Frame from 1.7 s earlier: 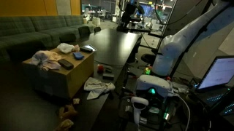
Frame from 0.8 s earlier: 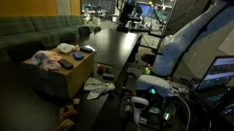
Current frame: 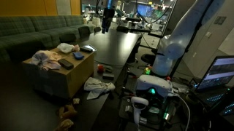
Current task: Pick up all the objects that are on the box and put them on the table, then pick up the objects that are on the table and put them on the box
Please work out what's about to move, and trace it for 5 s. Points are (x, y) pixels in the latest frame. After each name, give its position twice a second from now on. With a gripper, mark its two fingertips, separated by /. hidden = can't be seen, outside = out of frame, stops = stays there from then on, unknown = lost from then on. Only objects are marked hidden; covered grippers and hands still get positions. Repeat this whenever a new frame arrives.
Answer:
black rectangular eraser: (86, 50) (86, 50) (86, 50) (86, 50) (86, 50) (86, 50) (86, 49) (86, 48) (86, 47) (87, 44) (96, 42)
gripper: (107, 32)/(104, 33) (98, 35)/(95, 37) (92, 39)/(90, 41) (89, 43)/(87, 46) (88, 45)/(86, 49) (87, 46)/(85, 50) (88, 47)/(86, 51) (89, 49)/(87, 52) (87, 48)/(86, 50) (88, 44)/(87, 45) (97, 42)/(96, 44)

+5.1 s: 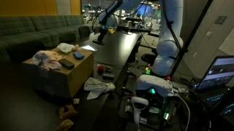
black rectangular eraser: (99, 43) (107, 50) (109, 55) (111, 61) (112, 66) stops
gripper: (100, 43)/(99, 44) (109, 50)/(107, 51) (113, 57)/(111, 59) (116, 63)/(114, 65) (115, 65)/(113, 67) (114, 65)/(111, 67) (112, 61)/(108, 64) (105, 59)/(102, 62) (103, 62)/(100, 65) (103, 65)/(101, 68) (101, 66)/(100, 69)

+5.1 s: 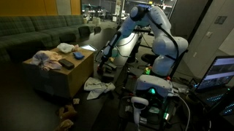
red plush radish with green leaves: (104, 69) (104, 69) (104, 69) (104, 69) (104, 68) (107, 64) (108, 56) (104, 47) (96, 47) (87, 47) (87, 49)
gripper: (101, 66)/(100, 70) (101, 66)/(100, 69) (101, 65)/(100, 69) (101, 65)/(100, 67) (101, 65)/(101, 66) (104, 62)/(103, 62) (106, 53)/(105, 54) (101, 44)/(100, 44) (92, 40)/(91, 40) (86, 43)/(85, 44) (83, 46)/(82, 47)

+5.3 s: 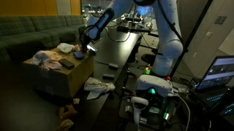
white and pink plush toy: (68, 48) (68, 48) (68, 48) (68, 48) (68, 48) (68, 48) (68, 48) (68, 48) (68, 48) (67, 45) (65, 40)
gripper: (84, 48)/(83, 48) (82, 47)/(82, 48) (83, 45)/(79, 47) (81, 38)/(75, 41) (73, 38)/(68, 41) (71, 41)/(66, 45) (70, 44)/(66, 48) (71, 46)/(68, 50) (72, 47)/(69, 52) (71, 48)/(70, 50) (67, 45)/(67, 45)

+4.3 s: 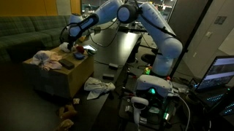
white and pink plush toy: (68, 47) (66, 42) (64, 36) (74, 31) (90, 33) (101, 45) (102, 53) (103, 61) (102, 64) (103, 70) (103, 70)
gripper: (72, 48)/(70, 51) (69, 47)/(69, 48) (65, 38)/(65, 38) (76, 32)/(76, 32) (92, 35)/(92, 35) (102, 46)/(102, 46) (105, 56)/(105, 56) (105, 62)/(104, 63) (104, 62)/(103, 64) (106, 60)/(103, 64) (109, 64)/(108, 67)

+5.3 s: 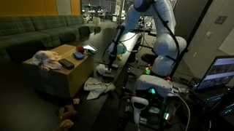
black rectangular eraser: (108, 77) (108, 77) (108, 77) (108, 77) (108, 77) (108, 77) (108, 77) (108, 77) (110, 74) (112, 66) (107, 50)
gripper: (111, 67)/(109, 70) (111, 70)/(109, 74) (110, 73)/(109, 77) (111, 74)/(109, 78) (111, 74)/(109, 78) (110, 73)/(109, 77) (110, 74)/(109, 77) (110, 75)/(109, 77) (112, 73)/(111, 76) (114, 65)/(113, 67) (110, 50)/(108, 53)

